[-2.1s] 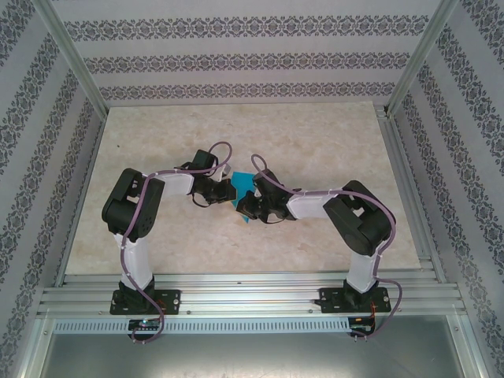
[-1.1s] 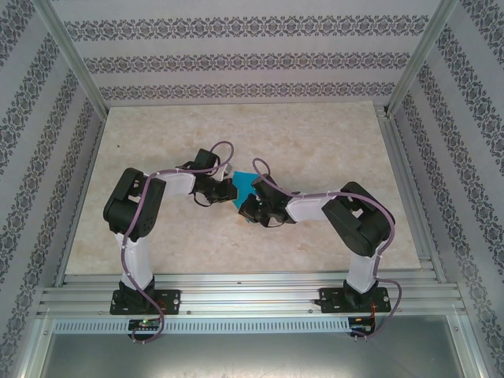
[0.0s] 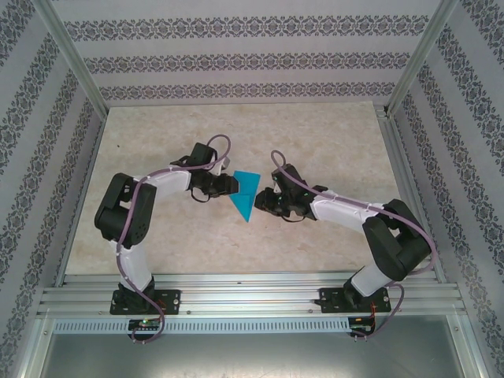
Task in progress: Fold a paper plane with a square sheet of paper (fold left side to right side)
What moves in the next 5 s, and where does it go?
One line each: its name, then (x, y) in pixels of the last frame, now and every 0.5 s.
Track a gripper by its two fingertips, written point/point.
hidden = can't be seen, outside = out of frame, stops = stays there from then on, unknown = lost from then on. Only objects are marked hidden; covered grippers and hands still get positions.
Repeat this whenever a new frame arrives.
robot's left gripper: (231, 193)/(238, 192) (218, 197)/(229, 192) (220, 200)/(230, 195) (222, 197)/(232, 192) (229, 194)/(236, 190) (235, 191)/(236, 191) (234, 190)/(234, 190) (234, 192)/(235, 192) (234, 192)/(235, 191) (234, 190)/(237, 189) (228, 193)/(236, 188)
robot's right gripper: (256, 206)/(261, 209) (244, 191)/(254, 193) (245, 197)/(248, 198) (250, 196)/(250, 196) (250, 196)/(250, 196) (249, 196)/(253, 197) (236, 203)/(247, 199) (237, 211)/(248, 206) (237, 212)/(246, 207) (240, 211)/(243, 209) (242, 211)/(242, 211)

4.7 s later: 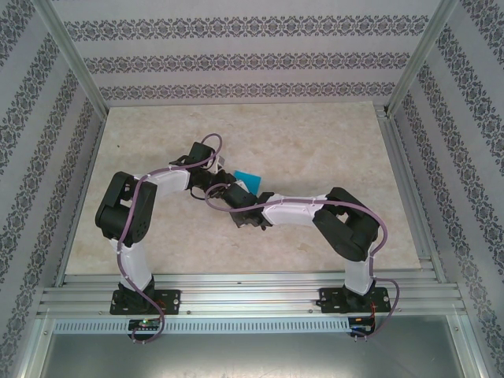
robot's left gripper: (233, 192)/(238, 189) (212, 188)/(227, 178) (225, 192)/(229, 189) (236, 199)/(239, 197) (238, 197)/(241, 195) (238, 198)/(241, 196) (238, 198)/(241, 196) stops
robot's right gripper: (242, 212)/(243, 211) (251, 210)/(251, 210) (250, 212)/(251, 212) (248, 210)/(249, 210) (244, 205)/(249, 205) (242, 194)/(247, 194) (242, 196)/(242, 196) (245, 192)/(245, 192) (250, 195)/(250, 195) stops

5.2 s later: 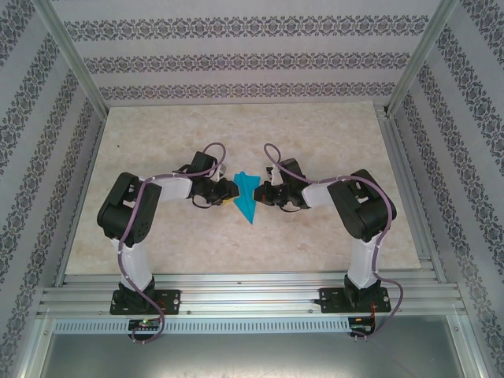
robot's left gripper: (233, 199)/(239, 196) (244, 184)/(248, 181) (249, 192)/(253, 190) stops
robot's right gripper: (252, 198)/(252, 198) (252, 198)/(252, 198) (252, 198)/(252, 198) (251, 198)/(253, 198) (255, 195)/(258, 196) (244, 209)/(246, 210) (245, 211)/(248, 212) (246, 213)/(249, 214) (246, 214)/(249, 215) (245, 220)/(248, 221) (255, 225)/(258, 226)

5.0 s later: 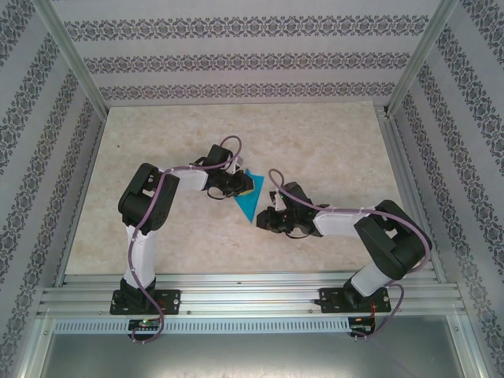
robot's left gripper: (251, 191)/(254, 190) (251, 191)/(254, 190) (250, 191)/(255, 188) (239, 185)/(241, 184) (249, 202)/(250, 202) (251, 201)/(252, 201) (255, 190)/(256, 189) (251, 173)/(253, 172) (250, 160)/(252, 159) (220, 154)/(224, 152) (242, 208)/(246, 206)
robot's right gripper: (255, 225)/(258, 226) (246, 208)/(247, 208) (249, 213)/(250, 214) (249, 214)/(250, 214) (249, 214)/(250, 214) (249, 214)/(249, 214) (248, 212)/(249, 212) (248, 211)/(248, 211) (248, 211)/(248, 211) (250, 202)/(253, 202) (253, 182)/(255, 183)

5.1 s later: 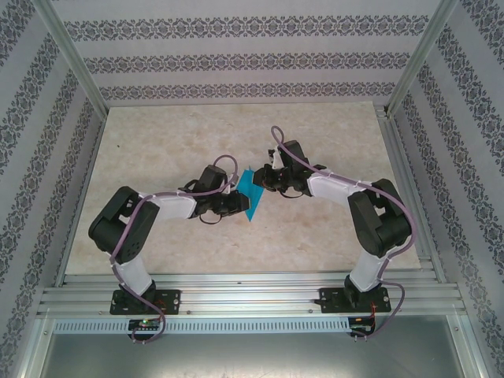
blue folded paper: (251, 191) (252, 191) (253, 190) (253, 190) (253, 190) (253, 190) (252, 190) (252, 190) (254, 181) (256, 170) (255, 153)
robot's left gripper: (246, 208)/(249, 207) (250, 209)/(253, 207) (250, 209)/(253, 208) (250, 209)/(253, 208) (250, 209)/(253, 208) (245, 205)/(254, 202) (241, 181)/(250, 177) (247, 180)/(255, 177) (252, 178)/(257, 176) (256, 171)/(256, 171) (254, 127)/(254, 127)
robot's right gripper: (252, 182)/(254, 183) (252, 181)/(253, 182) (247, 181)/(248, 181) (245, 179)/(246, 179) (245, 167)/(246, 168) (262, 147)/(269, 150) (282, 182)/(290, 185) (282, 186)/(291, 189) (281, 188)/(289, 191) (276, 187)/(284, 192) (264, 170)/(271, 172)

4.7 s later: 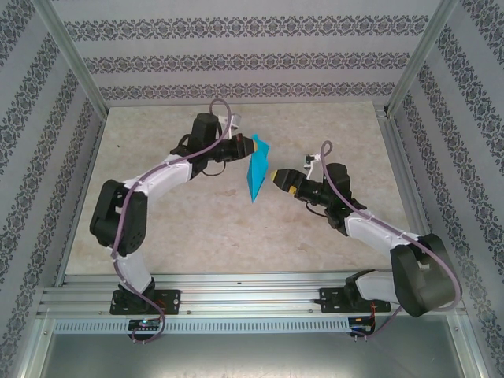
blue folded paper: (257, 165) (254, 144) (254, 143) (255, 144) (259, 155) (259, 174) (257, 189) (255, 191) stops
robot's left gripper: (256, 149)/(257, 149) (253, 124)/(254, 124) (254, 119)/(254, 119) (251, 121)/(253, 119) (184, 116)/(199, 112) (140, 156)/(163, 147) (144, 157)/(167, 149) (194, 171)/(211, 164) (236, 188)/(248, 182) (247, 183)/(247, 183) (247, 184)/(248, 184)
robot's right gripper: (270, 176)/(280, 183) (257, 171)/(263, 172) (250, 167)/(252, 170) (250, 167)/(250, 167) (258, 172)/(258, 172) (272, 195)/(272, 195) (257, 214)/(264, 204) (259, 193)/(280, 186) (282, 186)/(295, 189) (278, 187)/(287, 190) (262, 180)/(268, 183)

